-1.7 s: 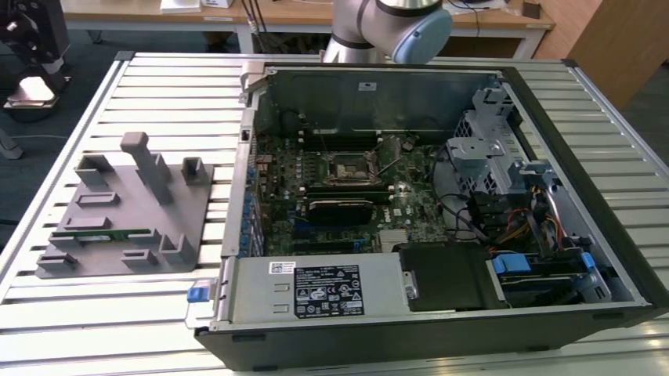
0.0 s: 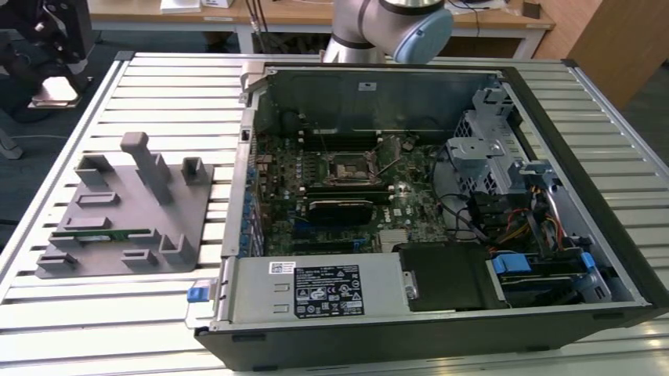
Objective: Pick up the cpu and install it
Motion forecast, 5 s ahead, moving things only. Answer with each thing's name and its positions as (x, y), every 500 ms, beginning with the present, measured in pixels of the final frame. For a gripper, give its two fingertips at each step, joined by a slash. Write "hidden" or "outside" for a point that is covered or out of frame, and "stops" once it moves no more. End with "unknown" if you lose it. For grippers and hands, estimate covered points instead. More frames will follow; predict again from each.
silver square CPU: (55, 92) (61, 92) (66, 92) (72, 92) (79, 92) (89, 92) (101, 92) (114, 93) (126, 93) (140, 93) (162, 94)
gripper: (95, 105)/(56, 106) (100, 105)/(60, 106) (105, 105)/(66, 106) (110, 105)/(71, 106) (115, 105)/(76, 106) (122, 104)/(83, 105) (130, 104)/(91, 105) (140, 104)/(101, 105) (153, 104)/(115, 106) (172, 105)/(134, 106) (192, 106)/(155, 107)

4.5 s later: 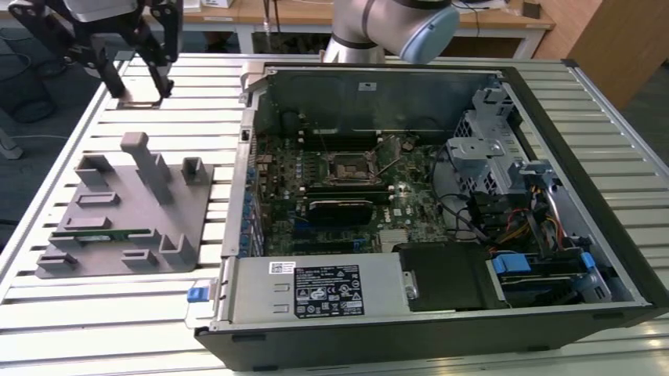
silver square CPU: (140, 93) (162, 94) (183, 95) (205, 96) (221, 96) (234, 97) (235, 97) (236, 97) (241, 97) (251, 97) (264, 97)
gripper: (172, 105)/(134, 106) (192, 106)/(155, 107) (212, 107)/(175, 108) (232, 107)/(195, 108) (249, 107)/(213, 108) (259, 107)/(223, 108) (260, 107)/(223, 108) (260, 107)/(224, 108) (265, 107)/(229, 108) (274, 107)/(238, 108) (286, 107)/(250, 109)

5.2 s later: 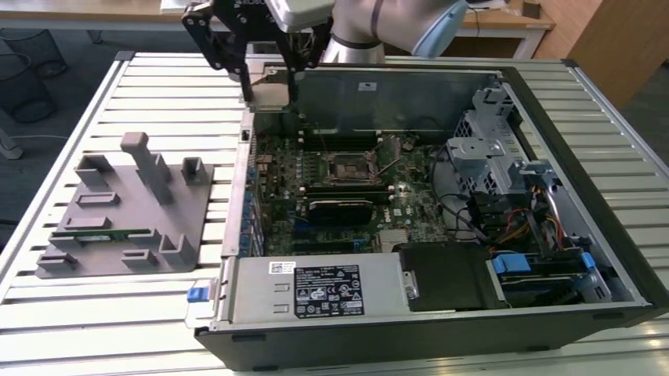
silver square CPU: (270, 97) (290, 98) (310, 99) (326, 99) (336, 96) (343, 93) (350, 92) stops
gripper: (292, 107)/(256, 109) (310, 108)/(275, 109) (329, 109)/(294, 110) (344, 108)/(310, 109) (353, 105)/(319, 106) (359, 103)/(326, 104) (364, 101)/(332, 102) stops

